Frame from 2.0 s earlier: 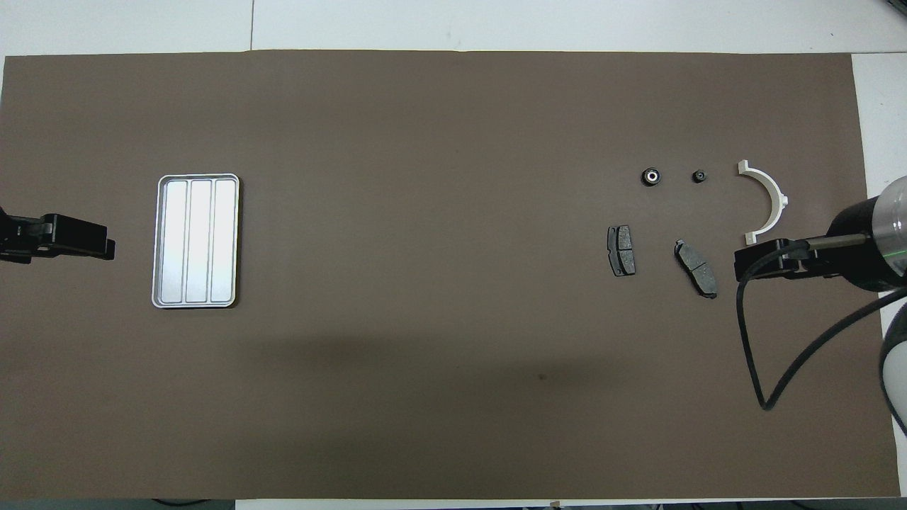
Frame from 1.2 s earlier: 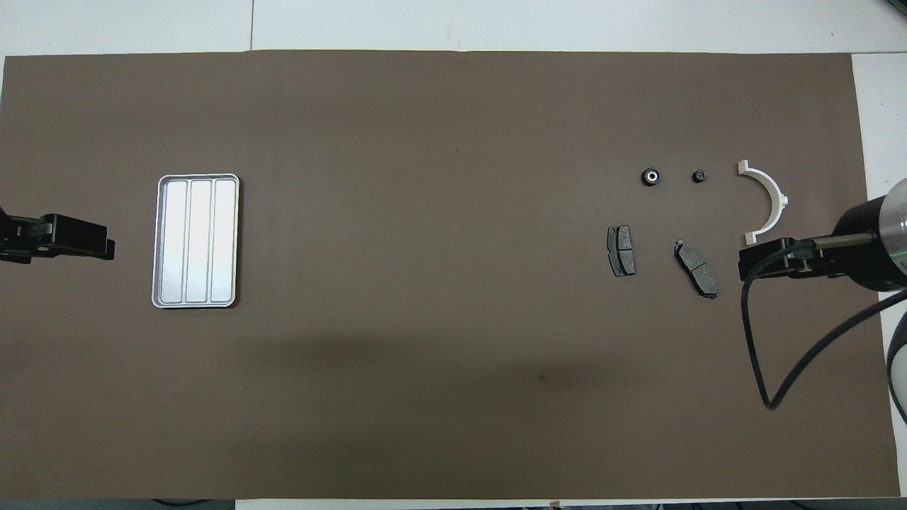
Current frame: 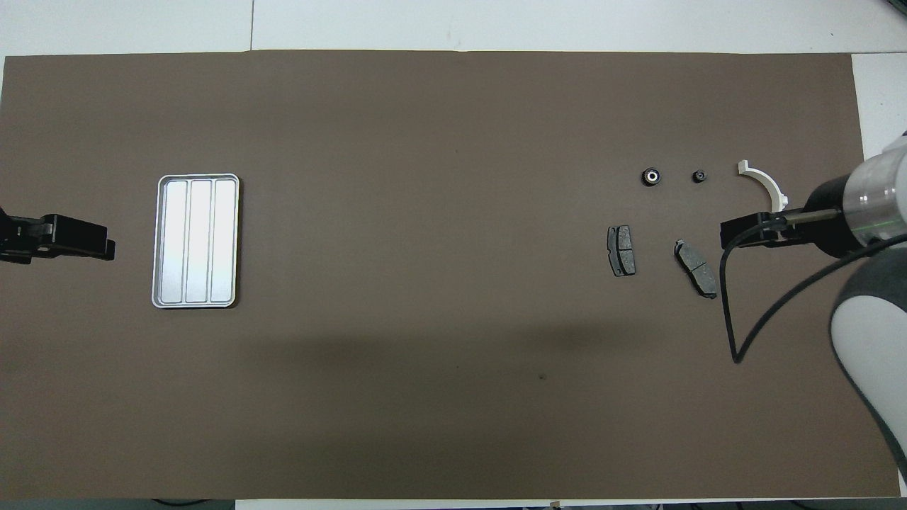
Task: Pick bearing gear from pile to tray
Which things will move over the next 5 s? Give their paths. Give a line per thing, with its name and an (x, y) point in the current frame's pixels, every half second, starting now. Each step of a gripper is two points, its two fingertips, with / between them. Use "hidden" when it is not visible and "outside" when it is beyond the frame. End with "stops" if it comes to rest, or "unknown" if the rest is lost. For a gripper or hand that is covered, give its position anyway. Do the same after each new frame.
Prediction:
robot's left gripper: (106, 249)/(26, 253) (108, 250)/(28, 253) (113, 253)/(33, 257) (143, 250)/(67, 253) (151, 249)/(78, 253) (155, 246)/(83, 250) (157, 243)/(86, 248) (161, 241)/(91, 247) (150, 229)/(82, 237) (153, 229)/(84, 237) (169, 235)/(104, 242)
robot's right gripper: (784, 230)/(713, 233) (722, 205)/(663, 200) (694, 191)/(642, 182) (676, 180)/(630, 165) (670, 180)/(629, 164) (663, 182)/(629, 168) (656, 177)/(639, 170) (659, 181)/(642, 175) (673, 186)/(651, 181) (539, 235)/(519, 223) (462, 259)/(445, 246)

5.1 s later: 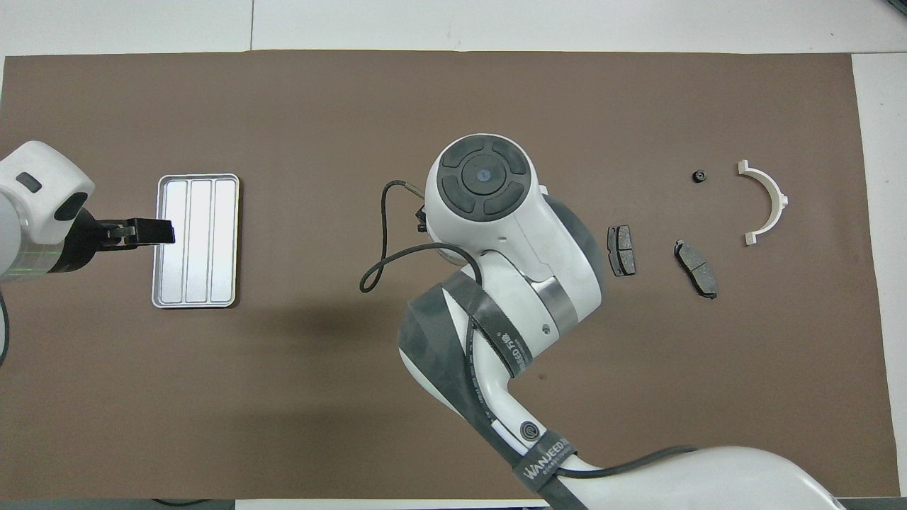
robot's left gripper: (170, 235)/(106, 242) (179, 242)/(116, 249) (182, 243)/(120, 250) (185, 241)/(123, 249) (271, 246)/(211, 257) (407, 245)/(353, 261) (453, 226)/(405, 243) (449, 250)/(402, 266) (446, 263)/(404, 276) (444, 262)/(409, 274) (433, 262)/(417, 268)
robot's right gripper: (458, 262)/(443, 249) (435, 271)/(421, 259) (436, 266)/(422, 254) (451, 271)/(418, 244) (533, 225)/(487, 193) (687, 179)/(629, 164) (732, 175)/(679, 165) (730, 174)/(681, 166) (716, 174)/(675, 167) (711, 176)/(673, 170) (700, 173)/(686, 171)

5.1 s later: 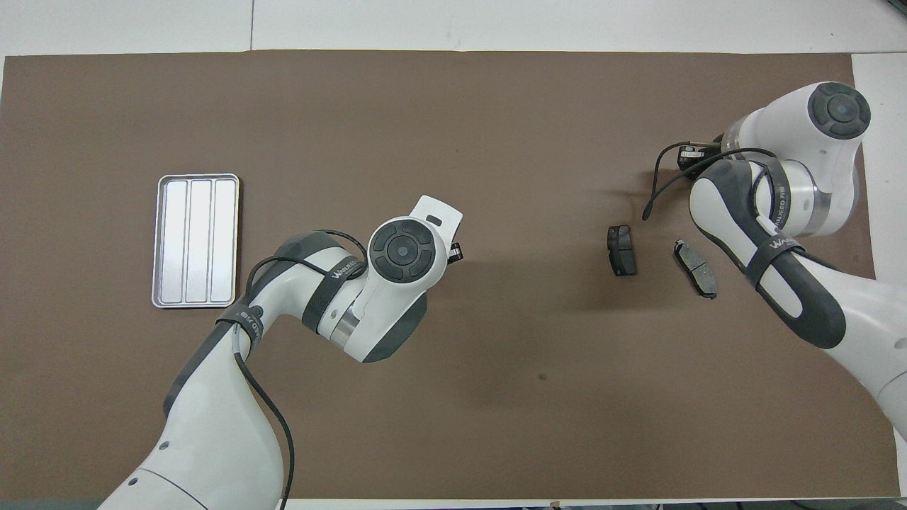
robot's left gripper: (432, 261)/(416, 266) (335, 222)/(315, 226) (175, 230)/(154, 229) (174, 258)/(155, 256) (192, 272)/(174, 269) (198, 279)/(181, 276) (202, 280)/(185, 277) (212, 278)/(172, 272) (257, 251)/(214, 252) (378, 237)/(339, 249) (432, 242)/(393, 255)
robot's right gripper: (699, 173)/(687, 171) (699, 174)/(687, 172) (700, 173)/(686, 172) (577, 210)/(562, 204) (471, 247)/(458, 239) (438, 257)/(428, 249) (442, 254)/(433, 247) (443, 254)/(433, 247) (480, 238)/(442, 206) (608, 181)/(550, 162) (737, 155)/(671, 158)

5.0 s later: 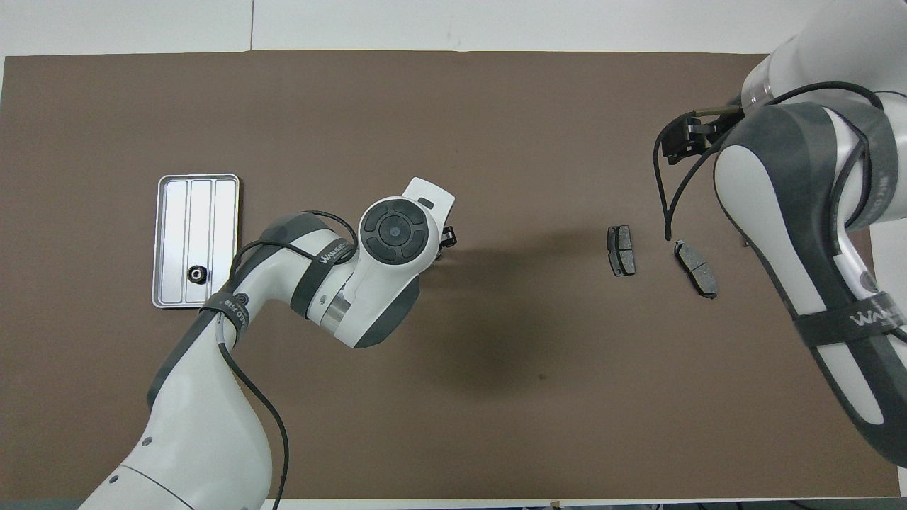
robot's left gripper: (432, 242)/(393, 255) (450, 256)/(410, 267) (451, 255)/(412, 266) (449, 252)/(415, 262) (428, 246)/(416, 249) (272, 203)/(257, 203) (201, 202)/(187, 201) (201, 212)/(188, 211) (190, 217)/(178, 216) (198, 222)/(186, 221) (213, 223)/(182, 220)
robot's right gripper: (737, 155)/(671, 158) (749, 154)/(682, 156) (763, 152)/(695, 154) (793, 178)/(717, 180) (807, 233)/(727, 234) stops

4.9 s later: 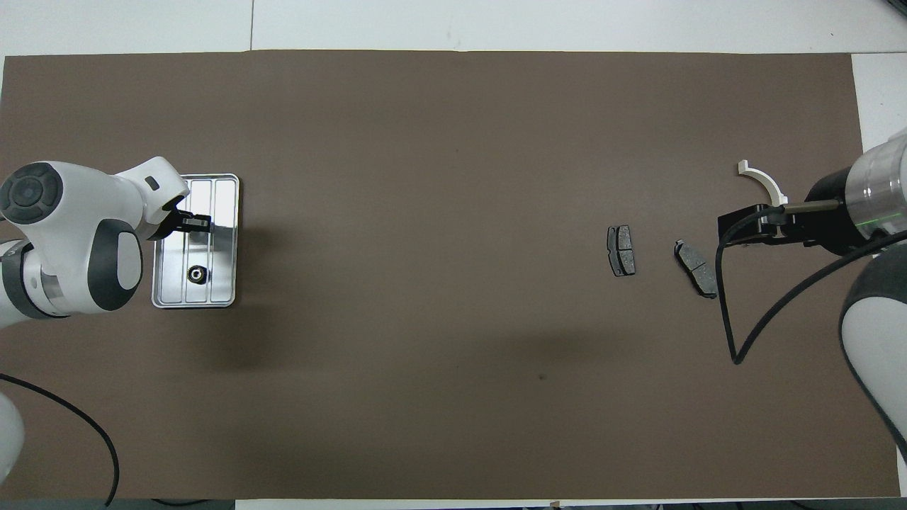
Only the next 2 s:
robot's left gripper: (209, 223)/(184, 220) (183, 195)/(133, 193) (87, 187)/(18, 201) (82, 235)/(5, 249) (102, 241)/(21, 250)

